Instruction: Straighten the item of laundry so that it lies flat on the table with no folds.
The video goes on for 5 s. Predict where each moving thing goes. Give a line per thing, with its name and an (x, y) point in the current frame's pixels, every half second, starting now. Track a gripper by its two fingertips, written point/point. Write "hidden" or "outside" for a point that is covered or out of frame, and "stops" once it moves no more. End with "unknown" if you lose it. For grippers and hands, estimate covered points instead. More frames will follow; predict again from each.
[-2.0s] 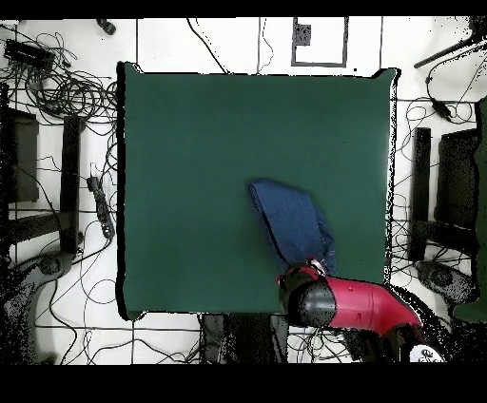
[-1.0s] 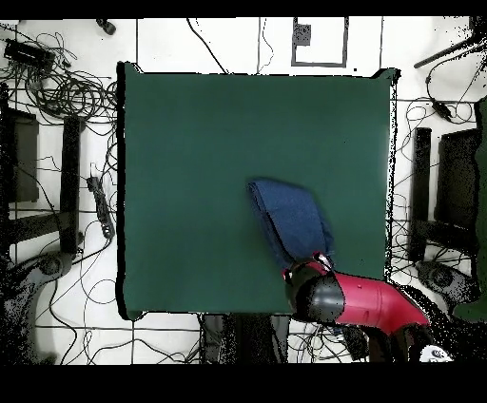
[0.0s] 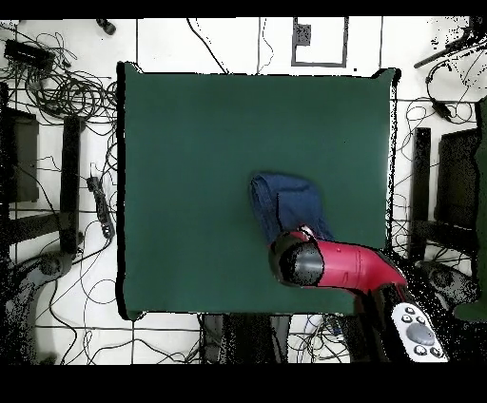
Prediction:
blue jeans: (294, 226) (294, 224) (294, 223) (295, 219) (295, 218) (294, 218) stops
gripper: (294, 237)/(294, 236) (296, 224)/(297, 224) (304, 207)/(305, 207) (307, 192)/(307, 192) (300, 187)/(300, 187) (295, 180)/(295, 179) (291, 170)/(291, 169) (289, 158)/(289, 158) (283, 149)/(283, 149) (281, 146)/(282, 146) (284, 145)/(284, 144)

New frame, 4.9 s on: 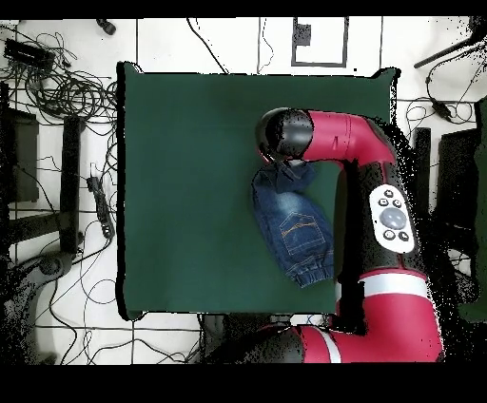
blue jeans: (291, 217) (291, 214) (291, 210) (291, 205) (291, 202) (291, 199) (289, 198) (288, 198) (288, 197) (288, 194) (288, 190)
gripper: (283, 145)/(284, 145) (281, 144)/(281, 144) (278, 141)/(278, 140) (283, 132)/(284, 132) (287, 127)/(288, 127) (287, 122)/(288, 121) (281, 120)/(282, 119) (278, 119)/(278, 118) (278, 118)/(278, 118) (270, 121)/(283, 113) (268, 117)/(282, 109)

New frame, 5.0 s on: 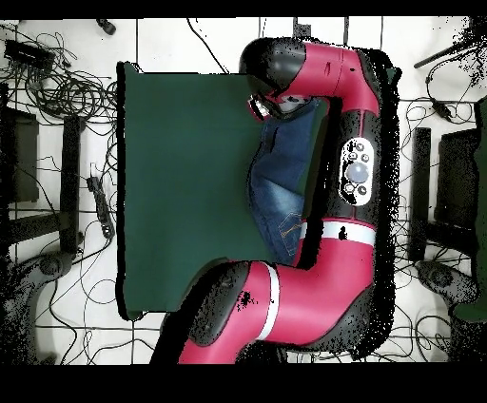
gripper: (268, 117)/(282, 109) (275, 110)/(290, 101) (285, 107)/(300, 98) (288, 116)/(303, 107) (292, 123)/(307, 114) (312, 138)/(326, 130) (315, 145)/(330, 137) (312, 152)/(327, 145) (314, 163)/(328, 155) (316, 171)/(330, 164) (317, 179)/(331, 172)

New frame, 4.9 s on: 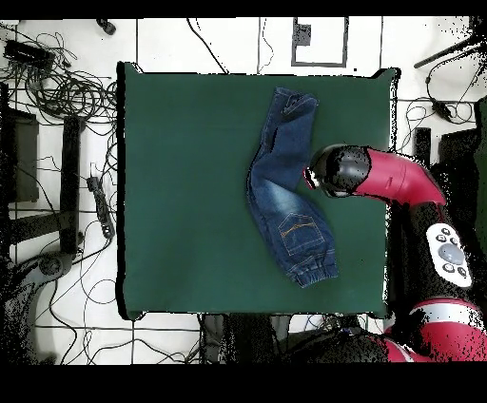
gripper: (317, 177)/(331, 170) (315, 188)/(329, 181) (312, 198)/(325, 191) (309, 199)/(323, 192) (308, 194)/(322, 187) (303, 198)/(316, 191) (300, 199)/(313, 191) (298, 197)/(310, 190) (302, 193)/(302, 193) (302, 193)/(302, 193) (296, 197)/(308, 190)

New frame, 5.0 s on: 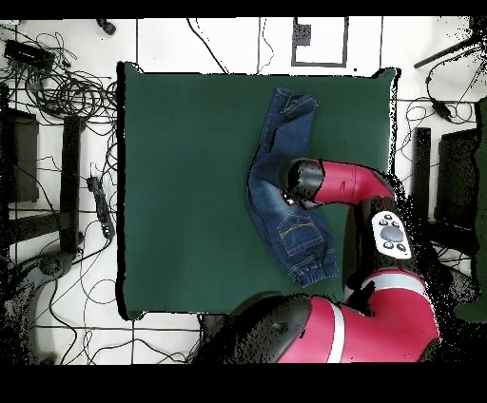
gripper: (296, 197)/(308, 190) (296, 197)/(308, 190) (293, 197)/(305, 190) (291, 197)/(303, 190) (289, 196)/(301, 189) (285, 195)/(298, 187) (283, 193)/(296, 186) (282, 188)/(294, 181) (282, 188)/(295, 181) (283, 187)/(295, 181) (284, 184)/(297, 179)

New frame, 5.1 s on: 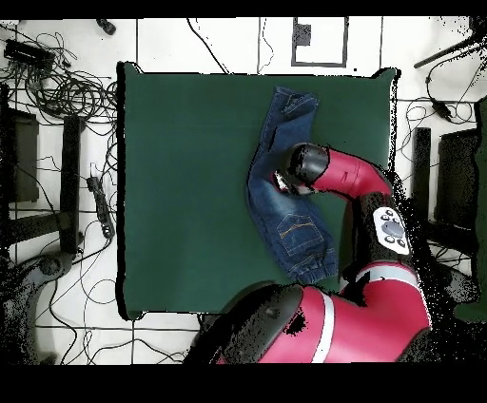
gripper: (284, 184)/(297, 179) (295, 179)/(295, 179) (295, 179)/(295, 179) (295, 179)/(295, 179) (295, 179)/(295, 179) (295, 179)/(295, 179) (295, 179)/(295, 179) (295, 179)/(295, 179) (300, 177)/(300, 177) (314, 175)/(314, 175) (317, 172)/(317, 172)

